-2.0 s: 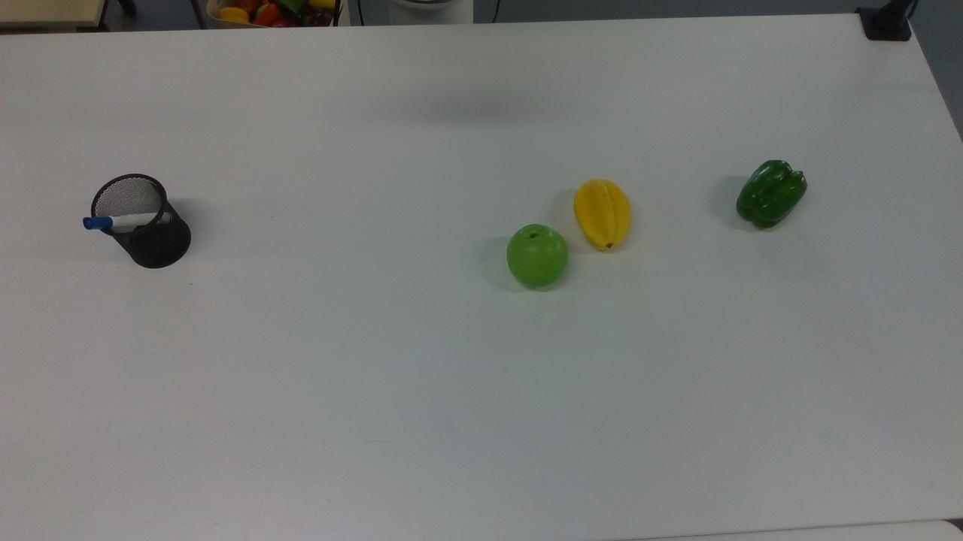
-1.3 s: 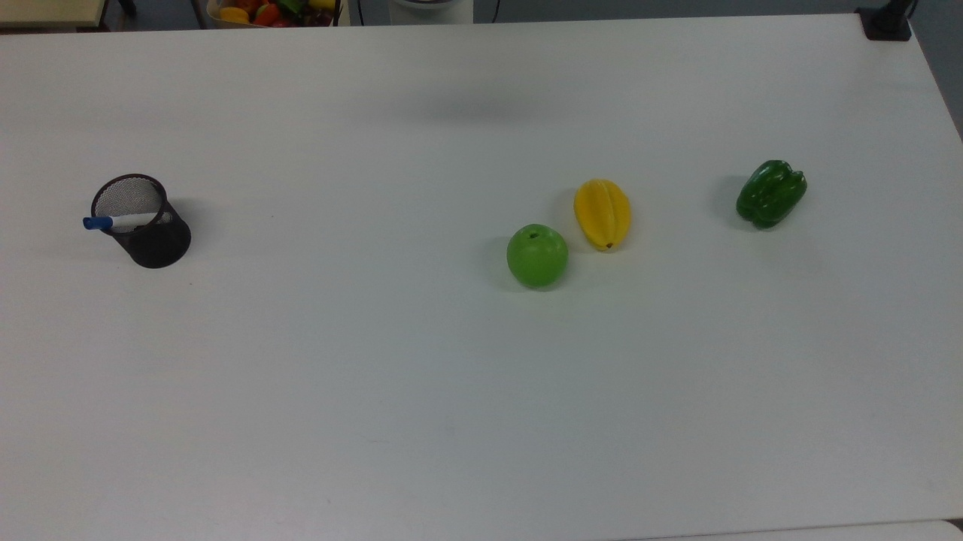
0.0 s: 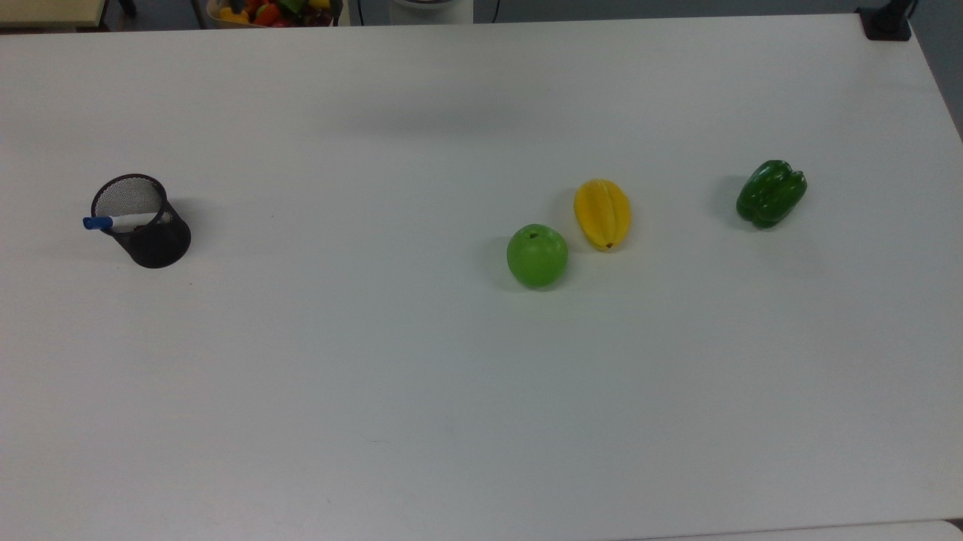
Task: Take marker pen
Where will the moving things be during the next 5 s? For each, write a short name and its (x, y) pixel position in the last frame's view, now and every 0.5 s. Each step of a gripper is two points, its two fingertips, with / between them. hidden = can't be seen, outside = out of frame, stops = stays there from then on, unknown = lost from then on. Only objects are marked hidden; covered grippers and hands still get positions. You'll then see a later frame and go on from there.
white marker with blue cap: (129, 221) (129, 221) (129, 221) (129, 221) (129, 221) (129, 221) (129, 221) (127, 219) (111, 203) (83, 144) (155, 103)
gripper: (243, 10)/(336, 15) (125, 39)/(213, 65) (57, 117)/(118, 158) (50, 166)/(105, 208) (60, 200)/(107, 238) (71, 218)/(103, 243) (81, 227)/(99, 241) (85, 230)/(96, 238) (59, 214)/(70, 223) (26, 145)/(39, 154) (108, 104)/(122, 112)

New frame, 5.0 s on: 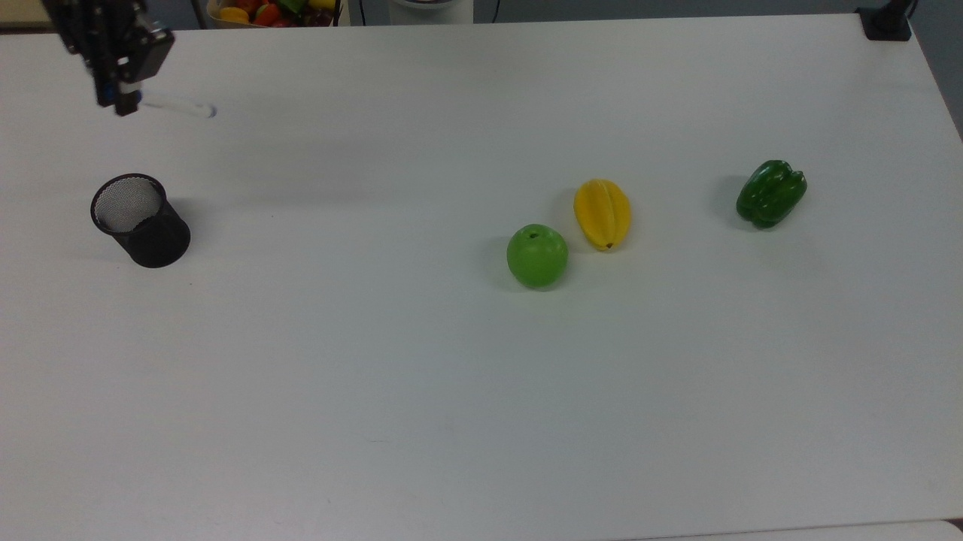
white marker with blue cap: (156, 102) (265, 51) (416, 2) (485, 38) (497, 99) (498, 148) (498, 161) (495, 169) stops
gripper: (111, 103)/(125, 111) (229, 59)/(245, 65) (392, 23)/(410, 24) (494, 79)/(510, 77) (521, 154)/(535, 152) (512, 202)/(525, 201) (513, 214)/(526, 213) (502, 217)/(535, 216) (479, 212)/(544, 212) (425, 134)/(500, 141) outside

